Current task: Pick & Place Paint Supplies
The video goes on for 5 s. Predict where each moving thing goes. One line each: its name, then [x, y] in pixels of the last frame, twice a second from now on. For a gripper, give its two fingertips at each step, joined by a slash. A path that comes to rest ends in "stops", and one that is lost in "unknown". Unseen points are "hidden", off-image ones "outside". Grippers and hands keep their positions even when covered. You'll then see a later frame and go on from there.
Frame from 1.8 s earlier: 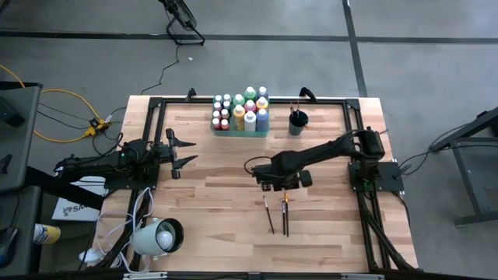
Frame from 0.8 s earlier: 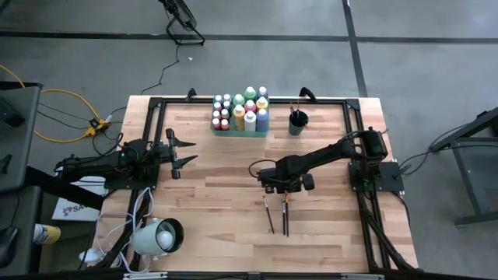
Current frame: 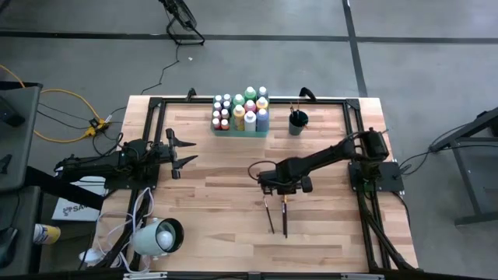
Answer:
orange-tipped paintbrush: [286, 215] [291, 201] hidden hidden hidden hidden hidden hidden hidden [295, 116] [295, 116]
robot's right gripper: [283, 194]/[284, 194] [289, 178]/[289, 178] [303, 120]/[303, 120] [310, 93]/[310, 93] [301, 90]/[301, 90] [300, 99]/[300, 99] [295, 101]/[303, 98] [278, 142]/[285, 140] [270, 193]/[277, 192] [272, 199]/[279, 199] [274, 200]/[280, 199]

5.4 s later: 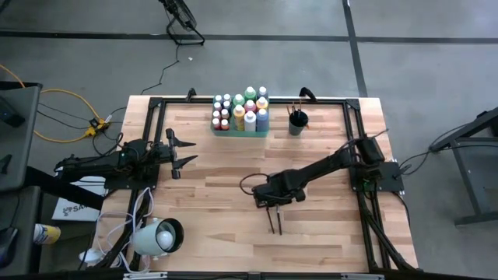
short black paintbrush: [279, 218] [280, 218] [287, 204] [297, 184] hidden hidden hidden hidden hidden [299, 119] [299, 119]
robot's right gripper: [273, 204]/[278, 204] [275, 204]/[278, 204] [279, 190]/[279, 190] [296, 119]/[296, 119] [314, 95]/[314, 95] [306, 99]/[306, 99] [298, 101]/[303, 100] [278, 110]/[287, 105] [261, 165]/[266, 161] [264, 188]/[269, 186] [263, 196]/[268, 194]

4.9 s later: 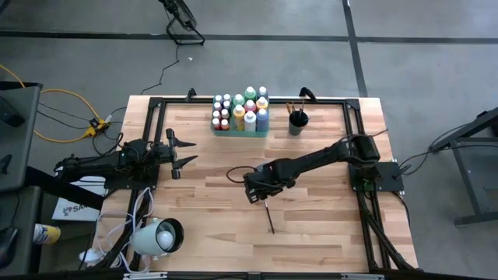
thin dark paintbrush: [268, 215] [268, 215] [268, 215] [267, 213] [278, 196] hidden hidden hidden [297, 117] stops
robot's right gripper: [263, 195]/[268, 192] [261, 198]/[267, 195] [260, 200]/[265, 198] [264, 198]/[264, 198] [261, 164]/[261, 164] [301, 108]/[302, 108] [323, 96]/[323, 96] [306, 88]/[306, 88] [304, 90]/[304, 90] [303, 102]/[304, 102] [297, 105]/[303, 102]

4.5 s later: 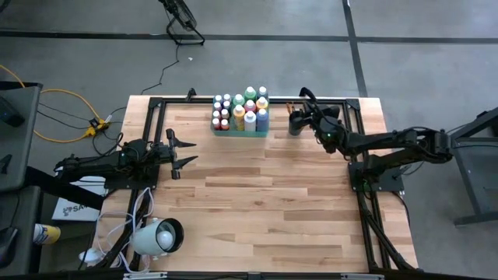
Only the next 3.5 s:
robot's right gripper: [303, 102]/[304, 102] [297, 105]/[303, 102] [288, 135]/[290, 130] [308, 156]/[305, 152] [309, 159]/[308, 151] stops

